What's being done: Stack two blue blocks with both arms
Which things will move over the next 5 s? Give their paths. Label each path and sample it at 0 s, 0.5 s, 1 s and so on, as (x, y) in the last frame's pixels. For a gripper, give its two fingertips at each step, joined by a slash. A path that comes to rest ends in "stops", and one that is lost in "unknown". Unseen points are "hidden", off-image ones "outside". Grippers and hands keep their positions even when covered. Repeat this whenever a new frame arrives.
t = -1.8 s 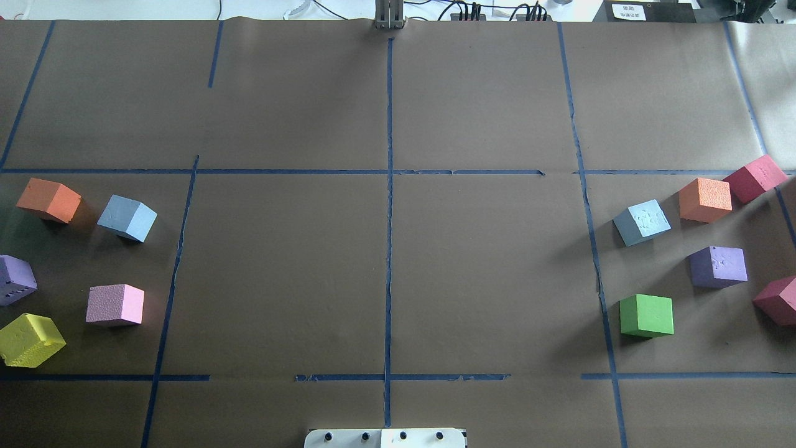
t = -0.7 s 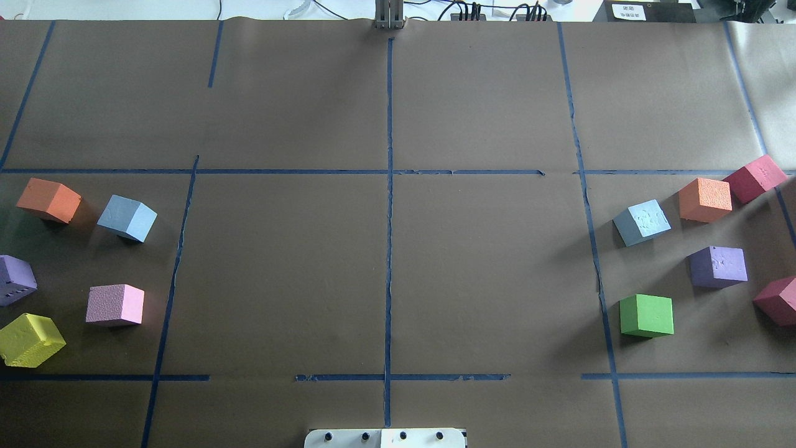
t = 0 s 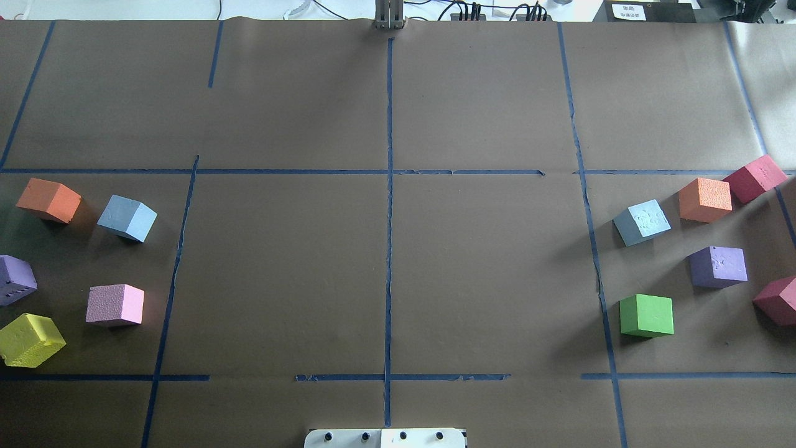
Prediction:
light blue foam block: (642, 223) (642, 223) (642, 223) (642, 223) (642, 223) (642, 223) (641, 223) (640, 223) (639, 224) (599, 202) (523, 189)
robot's right gripper: outside outside (782, 135)/outside (719, 166)/(763, 159) (653, 188)/(697, 185) (623, 211)/(666, 205) (621, 221)/(664, 214) (621, 225)/(661, 218) (625, 224)/(651, 219) (604, 193)/(629, 189) (513, 187)/(541, 185)

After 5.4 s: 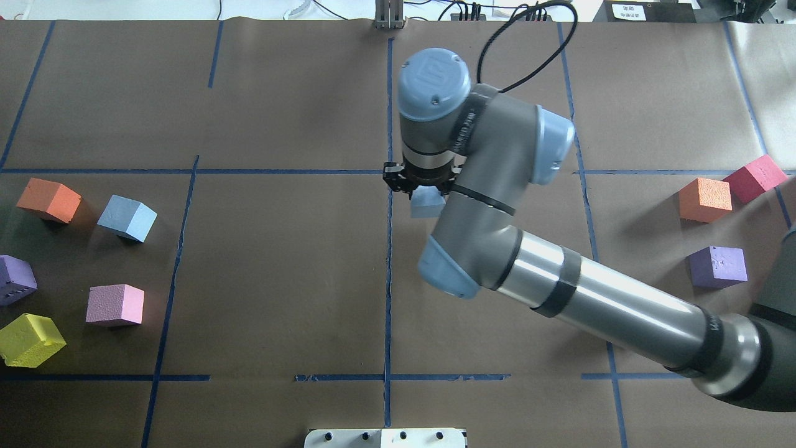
light blue foam block: (428, 200) (391, 203) stops
robot's left gripper: outside outside outside outside outside outside outside outside outside/(41, 197) (63, 184)/(108, 199) (99, 200)/(140, 213)
robot's right gripper: (414, 195)/(441, 196) (374, 196)/(400, 198) (374, 202)/(399, 205) (375, 205)/(400, 208) (367, 203)/(406, 207) (366, 178)/(414, 184) (396, 133)/(455, 144) (526, 102)/(588, 110) (650, 104)/(709, 101) (713, 107)/(770, 101) (729, 107)/(785, 101)

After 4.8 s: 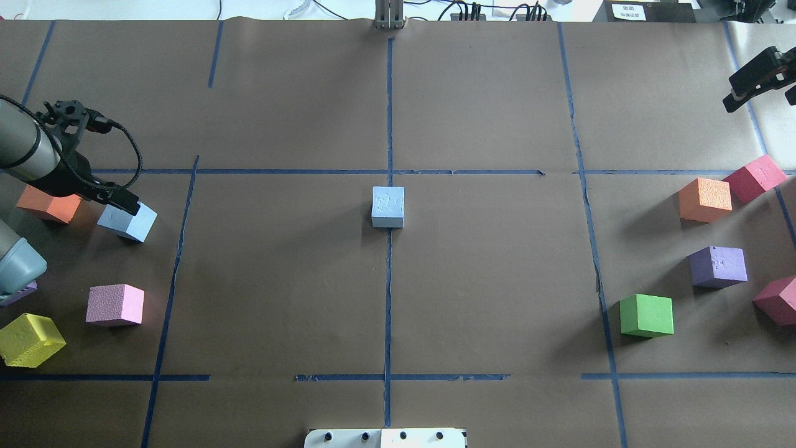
light blue foam block: (127, 218) (127, 218) (128, 219) (140, 210) (161, 192) (220, 174) (320, 174) (376, 187) (385, 189) stops
robot's left gripper: (95, 197)/(137, 210) (105, 209)/(146, 222) (110, 217)/(150, 229) (120, 218)/(145, 226) (137, 194)/(164, 201) (235, 173)/(265, 175) (343, 175)/(373, 175) (364, 187)/(393, 187) (379, 188)/(406, 187) (375, 189)/(402, 189) (371, 192)/(398, 191)
robot's right gripper: (727, 107)/(784, 101) (729, 107)/(786, 101) (730, 107)/(787, 101) (734, 105)/(791, 98) (751, 101)/outside outside outside stops

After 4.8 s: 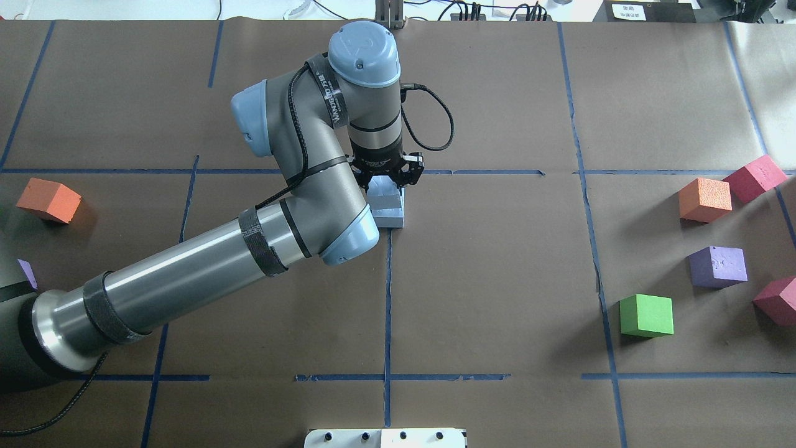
robot's left gripper: (372, 192)/(399, 191) (372, 192)/(399, 191) (373, 191)/(400, 191) (364, 190)/(412, 189) (366, 187)/(416, 186) (293, 173)/(346, 175) (146, 150)/(199, 160) outside/(39, 147) outside outside outside

